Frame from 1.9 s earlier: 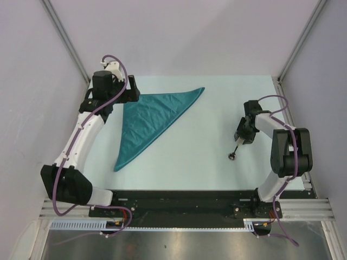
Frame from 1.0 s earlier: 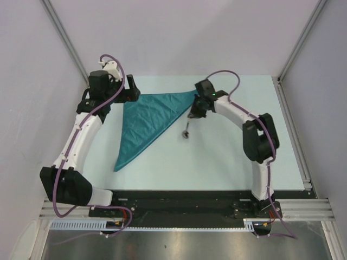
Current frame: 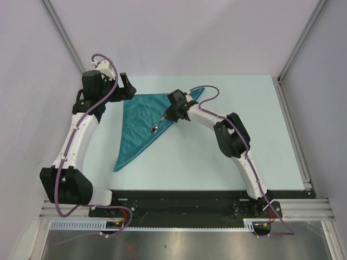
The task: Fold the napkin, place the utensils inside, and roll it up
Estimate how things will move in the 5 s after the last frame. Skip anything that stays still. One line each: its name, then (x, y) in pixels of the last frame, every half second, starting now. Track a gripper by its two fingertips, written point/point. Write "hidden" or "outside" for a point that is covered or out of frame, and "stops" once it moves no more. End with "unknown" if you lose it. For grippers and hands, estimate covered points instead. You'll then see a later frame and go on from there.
robot's right gripper: (166, 116)/(166, 116) (166, 118)/(166, 118) (160, 111)/(167, 118) (181, 98)/(189, 104) (201, 97)/(207, 102) (199, 91)/(204, 95) (200, 90)/(204, 93) (202, 90)/(204, 92) (203, 91)/(203, 91) (196, 93)/(196, 93) (163, 93)/(163, 93)

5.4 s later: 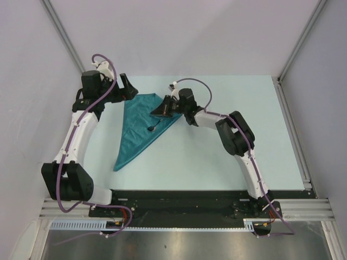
robot's left gripper: (121, 93)/(137, 91) (121, 93)/(137, 91) (121, 93)/(137, 91) (117, 93)/(133, 90) (109, 122)/(125, 115) (114, 157)/(124, 147) (114, 170)/(120, 159) (113, 173)/(117, 163) (115, 173)/(118, 164) (116, 171)/(118, 165) (117, 168)/(117, 168)
robot's right gripper: (151, 114)/(151, 114) (143, 123)/(143, 123) (144, 132)/(144, 132) (142, 134)/(149, 134) (145, 134)/(153, 130) (183, 119)/(192, 117) (200, 118)/(209, 118) (204, 118)/(212, 119) (205, 120)/(214, 121) stops

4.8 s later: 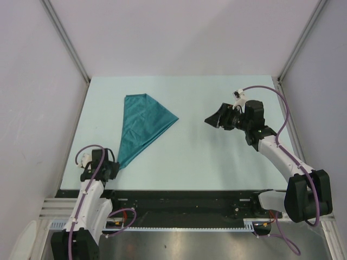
teal cloth napkin: (141, 126) (141, 125) (145, 120) (148, 118) stops
robot's left gripper: (117, 170)/(118, 167) (115, 165)/(115, 165) (122, 131)/(122, 131) (161, 108)/(161, 108) (167, 115)/(167, 115) (173, 119)/(173, 119) (166, 110)/(179, 117) (145, 102)/(162, 105) (126, 115)/(143, 114) (125, 112)/(142, 111) (126, 112)/(143, 110)
robot's right gripper: (206, 120)/(214, 121) (206, 120)/(214, 121) (206, 121)/(214, 123) (206, 122)/(214, 124) (206, 123)/(215, 125) (207, 123)/(215, 125) (207, 124)/(215, 125) (200, 125)/(209, 126) (174, 111)/(181, 110) (170, 112)/(175, 111) (166, 115)/(169, 115)

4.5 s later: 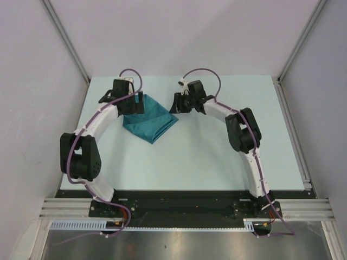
teal cloth napkin: (149, 118) (149, 118) (149, 118) (149, 118) (148, 118) (149, 118) (149, 118) (149, 118) (149, 118) (157, 123) (175, 132)
robot's left gripper: (125, 112)/(142, 111) (126, 112)/(143, 110) (127, 112)/(143, 110) (129, 112)/(145, 110) (129, 112)/(145, 110) (129, 112)/(145, 110) (130, 112)/(146, 110) (130, 112)/(146, 110) (131, 112)/(147, 110) (132, 114)/(148, 112) (139, 136)/(152, 131)
robot's right gripper: (170, 113)/(175, 112) (166, 115)/(169, 115) (168, 116)/(170, 116) (170, 117)/(172, 117) (172, 120)/(174, 119) (173, 117)/(174, 117) (170, 113)/(179, 112) (171, 113)/(177, 114) (172, 116)/(174, 116) (176, 122)/(176, 122) (195, 146)/(195, 146)

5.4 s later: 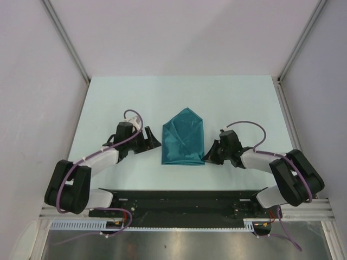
robot's left gripper: (149, 148)/(160, 144) (156, 137)/(164, 135) (162, 135)/(169, 133) (161, 136)/(169, 134) (161, 136)/(169, 135) (160, 136)/(168, 134) (160, 136)/(168, 134) (160, 136)/(168, 134) (158, 147)/(166, 145) (158, 155)/(165, 153) (160, 157)/(167, 155)
robot's right gripper: (203, 159)/(203, 159) (201, 155)/(209, 158) (197, 148)/(204, 149) (189, 150)/(195, 150) (190, 151)/(191, 151) (190, 149)/(190, 149) (195, 152)/(195, 152) (195, 152)/(195, 152) (190, 149)/(195, 149) (193, 152)/(204, 151) (199, 161)/(208, 162)

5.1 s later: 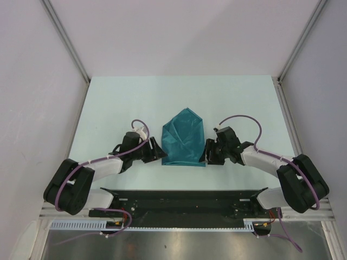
robot's left gripper: (160, 157)/(167, 155) (160, 159)/(167, 156) (165, 161)/(170, 159) (167, 161)/(169, 160) (169, 161)/(169, 161) (167, 160)/(167, 160) (167, 161)/(167, 161) (166, 160)/(166, 160) (165, 160)/(165, 160) (161, 161)/(166, 155) (149, 151)/(157, 148)
robot's right gripper: (200, 161)/(207, 162) (203, 162)/(205, 163) (203, 162)/(203, 162) (203, 162)/(203, 162) (200, 156)/(210, 158) (177, 162)/(189, 153) (162, 169)/(172, 158) (165, 165)/(172, 157) (176, 161)/(177, 159) (175, 161)/(175, 161) (171, 162)/(171, 162)

